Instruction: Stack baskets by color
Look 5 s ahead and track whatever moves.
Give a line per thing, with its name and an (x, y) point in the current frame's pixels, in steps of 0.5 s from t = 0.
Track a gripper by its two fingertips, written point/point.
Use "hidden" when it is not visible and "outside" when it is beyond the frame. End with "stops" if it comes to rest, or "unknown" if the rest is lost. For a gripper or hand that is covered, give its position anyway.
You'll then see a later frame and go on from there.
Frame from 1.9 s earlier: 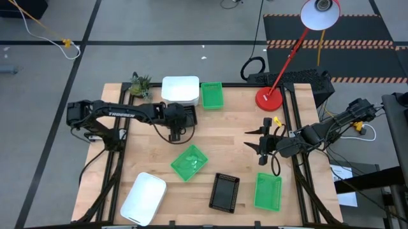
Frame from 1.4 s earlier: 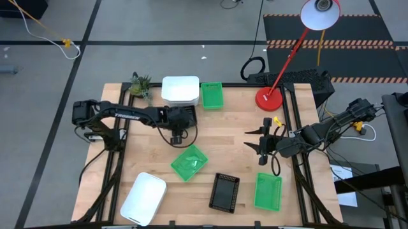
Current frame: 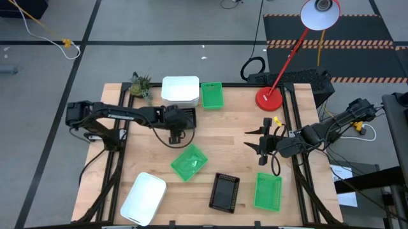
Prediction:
green mesh basket: (189, 162) (189, 162) (189, 162) (189, 162) (189, 161) (191, 158) (192, 156) (191, 155) (197, 148) (208, 132) (213, 120)
robot's left gripper: (182, 122)/(183, 131) (183, 124)/(184, 134) (184, 137)/(183, 147) (183, 144)/(182, 154) (185, 146)/(183, 156) (187, 157)/(184, 167) (184, 162)/(180, 171) (181, 158)/(178, 163) (185, 159)/(185, 159) (204, 140)/(204, 140) (212, 134)/(212, 134)
robot's right gripper: (244, 142)/(245, 133) (238, 149)/(238, 140) (215, 160)/(214, 153) (206, 162)/(204, 156) (205, 164)/(203, 159) (204, 160)/(204, 160) (206, 160)/(205, 159) (206, 160)/(206, 159) (210, 153)/(209, 148) (214, 142)/(216, 131) (213, 139)/(214, 131)

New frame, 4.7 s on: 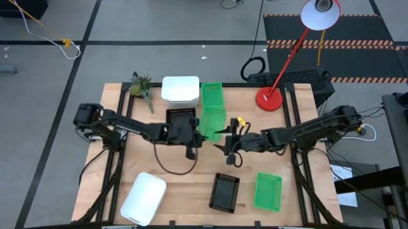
green mesh basket: (212, 124) (214, 118) (212, 118) (210, 118) (210, 109) (211, 99) (212, 88) (212, 86) (214, 89) (213, 91) (212, 93)
robot's left gripper: (208, 137)/(208, 138) (212, 132)/(212, 132) (211, 132)/(211, 133) (211, 131)/(211, 133) (206, 123)/(208, 135) (183, 116)/(187, 126) (176, 115)/(179, 122) stops
robot's right gripper: (213, 143)/(214, 132) (216, 136)/(217, 131) (218, 133)/(218, 131) (216, 130)/(216, 130) (216, 125)/(216, 125) (215, 116)/(215, 116) (218, 98)/(218, 98) (218, 94)/(218, 94) (220, 97)/(220, 97) (218, 100)/(218, 100) (218, 101)/(218, 100)

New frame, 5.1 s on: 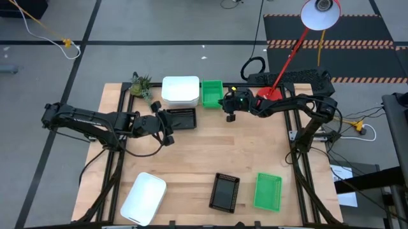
white plastic basket: (143, 198) (143, 198) (143, 198) (143, 198) (143, 198) (143, 198) (144, 198) (144, 198) (144, 198) (152, 178) (163, 151)
robot's left gripper: (178, 115)/(181, 123) (178, 115)/(181, 123) (182, 118)/(184, 126) (182, 120)/(184, 128) (180, 135)/(181, 144) (167, 174)/(166, 183) (154, 200)/(155, 205) (159, 209)/(162, 212) (154, 204)/(159, 208) (154, 204)/(155, 205) (155, 176)/(155, 176)
robot's right gripper: (217, 101)/(218, 100) (217, 103)/(217, 99) (220, 109)/(221, 103) (237, 142)/(238, 135) (242, 166)/(241, 159) (242, 166)/(241, 159) (239, 163)/(238, 156) (237, 162)/(236, 155) (236, 163)/(235, 156) (236, 163)/(235, 156) (228, 157)/(228, 150)

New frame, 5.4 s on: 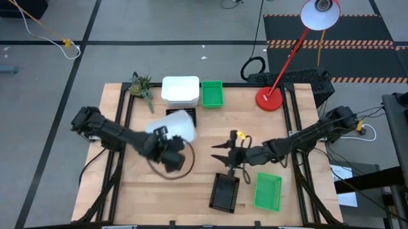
white plastic basket: (171, 130) (179, 119) (185, 118) (187, 119) (190, 119) (191, 118) (192, 118) (193, 117) (192, 116) (190, 111) (187, 107)
robot's left gripper: (174, 148)/(174, 148) (183, 135)/(183, 135) (186, 135)/(186, 136) (187, 136)/(187, 136) (189, 136)/(189, 136) (192, 129)/(192, 134) (193, 128)/(193, 135) (193, 131)/(193, 134) (192, 129)/(192, 134) (193, 131)/(193, 132) (193, 129)/(192, 130)
robot's right gripper: (211, 154)/(212, 146) (205, 142)/(205, 136) (203, 136)/(203, 130) (204, 135)/(203, 129) (206, 132)/(205, 131) (206, 131)/(206, 131) (206, 130)/(206, 130) (206, 133)/(206, 133) stops

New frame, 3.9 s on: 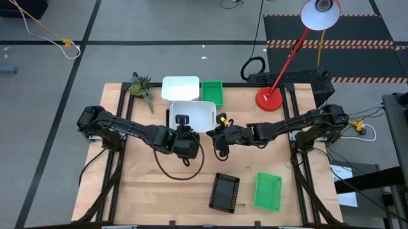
white plastic basket: (193, 116) (190, 112) (188, 108) (185, 102) (184, 90) (183, 81) (183, 82) (181, 83) (178, 84) stops
robot's left gripper: (193, 129)/(193, 134) (193, 131)/(193, 132) (193, 130)/(193, 130) (186, 116)/(186, 116) (186, 106)/(186, 106) (182, 95)/(182, 96) (185, 96)/(185, 96) (182, 94)/(182, 94) stops
robot's right gripper: (206, 133)/(206, 133) (206, 133)/(206, 133) (206, 134)/(206, 132) (215, 136)/(215, 129) (228, 130)/(229, 124) (233, 129)/(234, 123) stops

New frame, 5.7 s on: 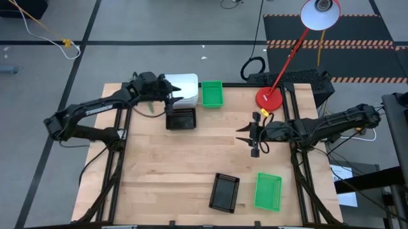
green mesh basket: (268, 191) (268, 191) (268, 191) (268, 191) (268, 191) (268, 191) (267, 190) (267, 189) (262, 180) (253, 161) (242, 141)
robot's left gripper: (181, 90)/(183, 98) (178, 106)/(178, 111) (180, 117)/(181, 123) (189, 135)/(189, 142) (195, 143)/(195, 149) (196, 147)/(196, 153) (196, 147)/(196, 153) (196, 147)/(196, 153) (196, 146)/(196, 153) (196, 137)/(196, 143) (189, 128)/(190, 134)
robot's right gripper: (236, 137)/(236, 131) (242, 158)/(242, 152) (255, 177)/(256, 171) (266, 200)/(267, 194) (272, 210)/(273, 204) (271, 211)/(272, 202) (272, 211)/(272, 204) (271, 208)/(271, 206) (266, 196)/(266, 196) (259, 172)/(259, 172) (249, 153)/(249, 153)

